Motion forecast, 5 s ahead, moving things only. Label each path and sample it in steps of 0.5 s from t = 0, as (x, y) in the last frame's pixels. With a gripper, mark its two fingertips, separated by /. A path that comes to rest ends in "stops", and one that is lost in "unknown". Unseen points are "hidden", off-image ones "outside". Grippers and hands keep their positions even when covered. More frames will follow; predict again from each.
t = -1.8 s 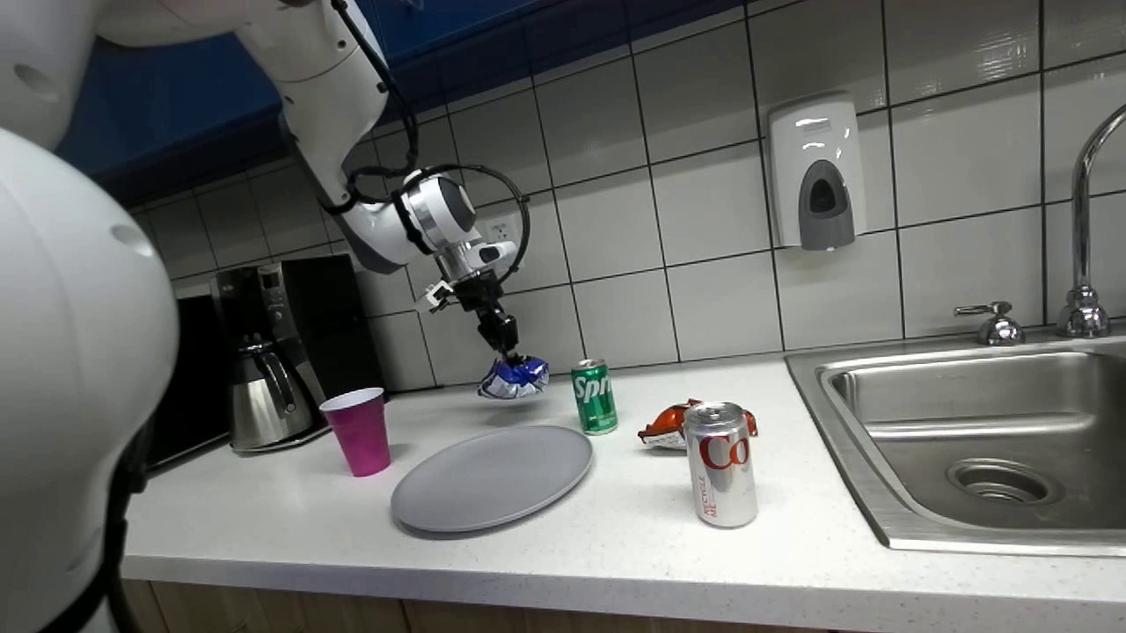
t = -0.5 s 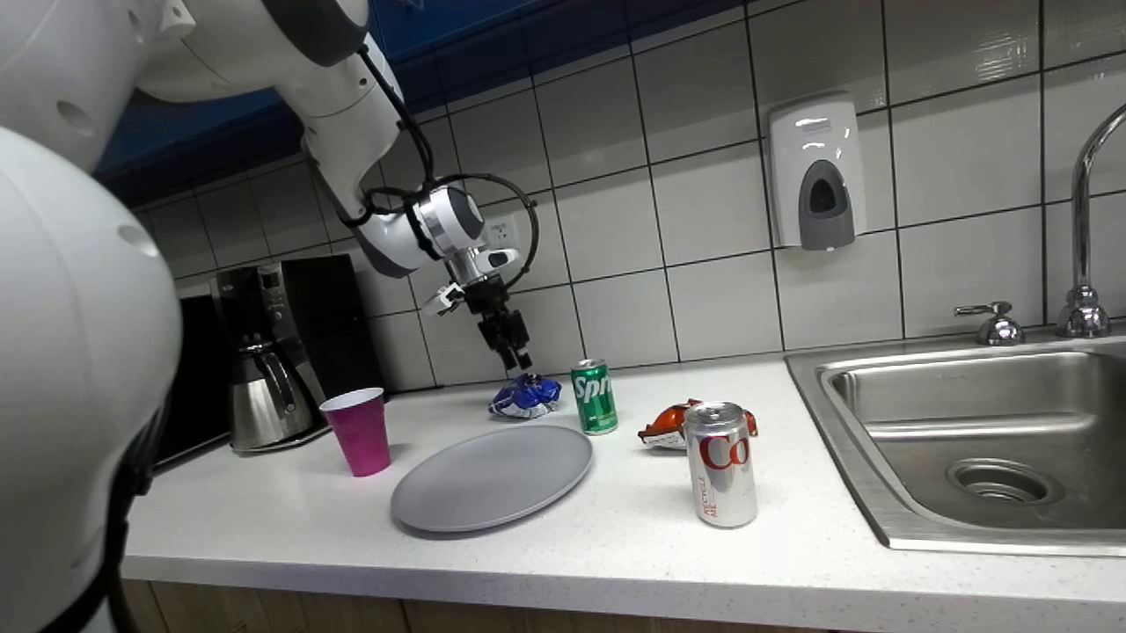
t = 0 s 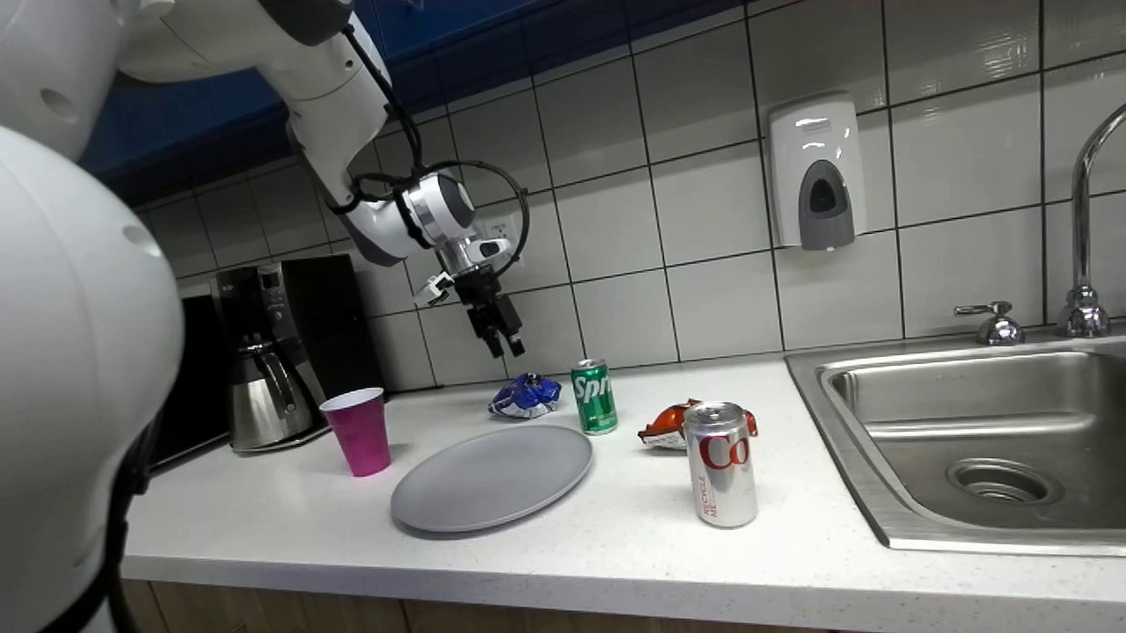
gripper: (521, 353)/(499, 356) (519, 342)/(497, 345) (534, 338)/(512, 343) (559, 343)/(538, 349) (584, 349)/(562, 354) (583, 354)/(561, 358) (586, 360)/(564, 363) (595, 366)/(571, 369) (601, 369)/(575, 372) (597, 374)/(573, 371) (595, 379)/(575, 374)

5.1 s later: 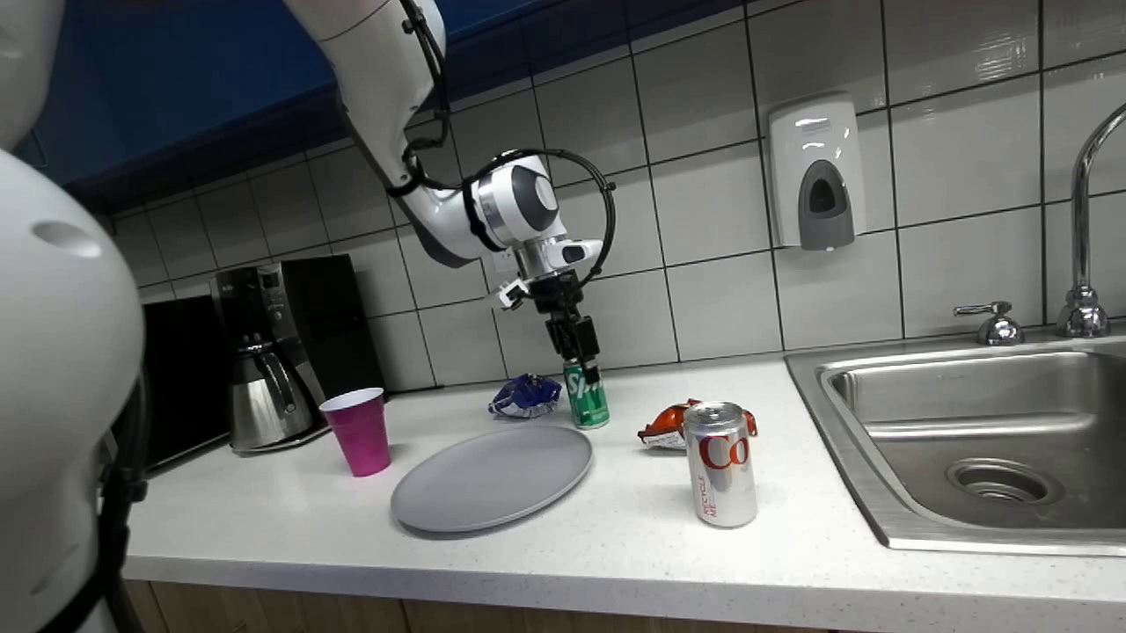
green Sprite can: (586, 392) (583, 391) (574, 387) (549, 383) (519, 390) (494, 400) (482, 403) (477, 406) (469, 412) (467, 421) (469, 422)
gripper: (595, 381)/(578, 377) (594, 382)/(578, 378) (583, 374)/(567, 370) (559, 371)/(542, 367) (526, 377)/(511, 374) (499, 387)/(486, 383) (489, 388)/(476, 384) (483, 391)/(472, 385) (470, 399)/(461, 391) (470, 407)/(462, 399) (476, 412)/(467, 403)

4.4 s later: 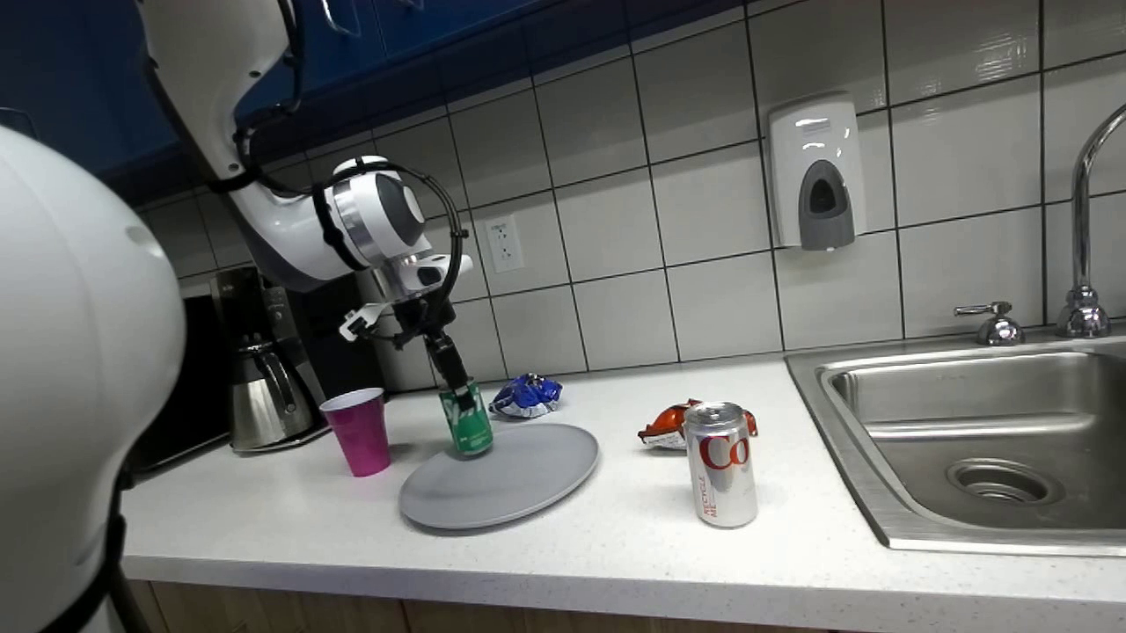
gripper: (469, 406)/(460, 397) (475, 412)/(466, 403) (476, 413)/(468, 403) (476, 414)/(467, 404) (477, 413)/(467, 401) (481, 406)/(469, 391) (488, 383)/(475, 368) (508, 363)/(496, 348) (518, 364)/(508, 349) (527, 383)/(518, 366) (528, 385)/(519, 369)

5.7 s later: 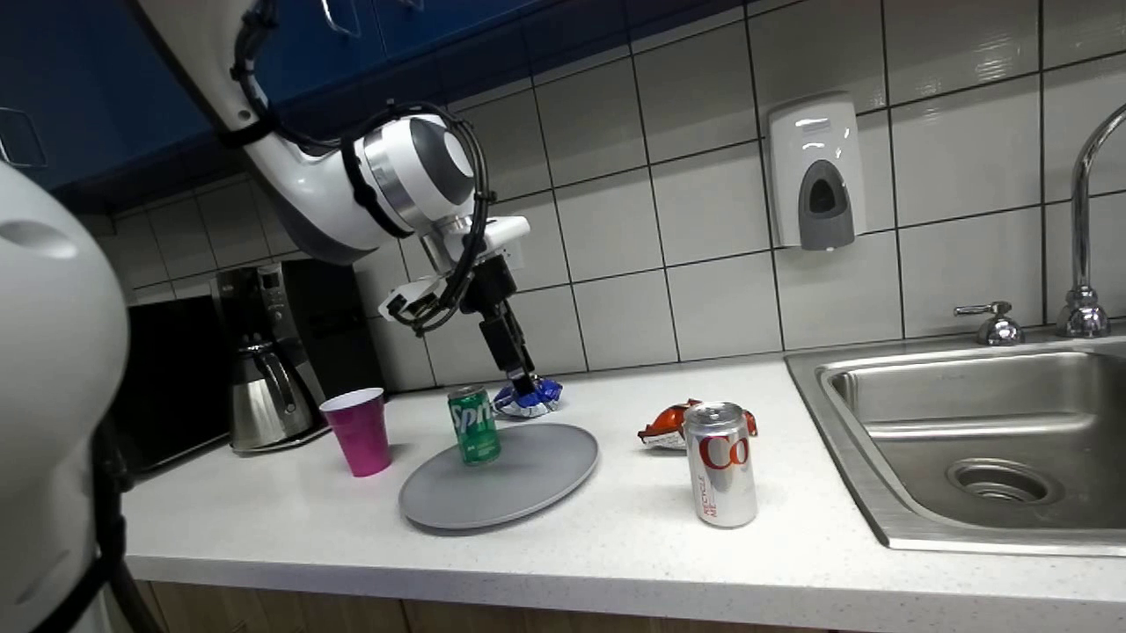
gripper: (530, 391)/(526, 372) (561, 378)/(557, 358) (606, 359)/(589, 341) (629, 359)/(595, 344) (650, 352)/(607, 341) (676, 374)/(627, 364) (707, 404)/(653, 390) (722, 425)/(670, 407) (723, 439)/(673, 418) (727, 450)/(677, 427) (739, 452)/(689, 428)

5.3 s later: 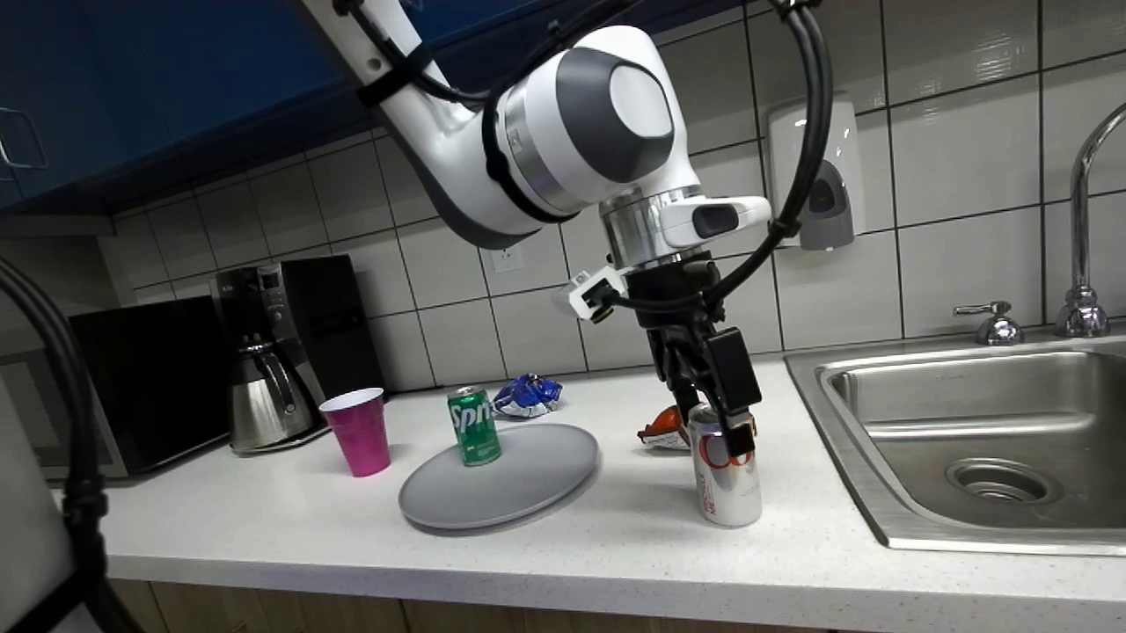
silver Diet Coke can: (725, 464) (725, 464) (730, 468) (719, 450) (688, 423) (641, 394) (595, 387) (559, 387) (545, 401) (542, 418) (544, 425)
gripper: (744, 452)/(693, 427) (750, 450)/(700, 425) (745, 451)/(711, 434) (738, 437)/(705, 421) (698, 404)/(670, 392) (648, 377)/(623, 368) (602, 371)/(580, 363) (563, 370)/(543, 363) (548, 384)/(529, 376) (545, 402)/(528, 393) (545, 408)/(528, 400)

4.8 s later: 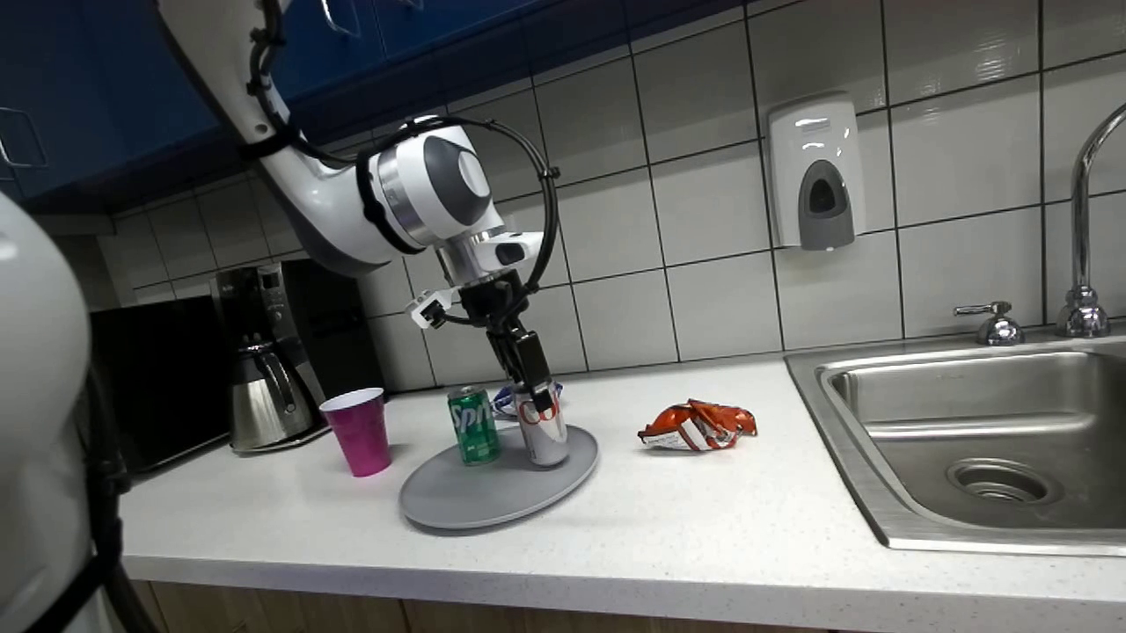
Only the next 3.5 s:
gripper: (545, 407)/(528, 398) (547, 404)/(525, 394) (548, 388)/(522, 377) (545, 368)/(519, 359) (529, 342)/(502, 336) (506, 329)/(480, 326) stops

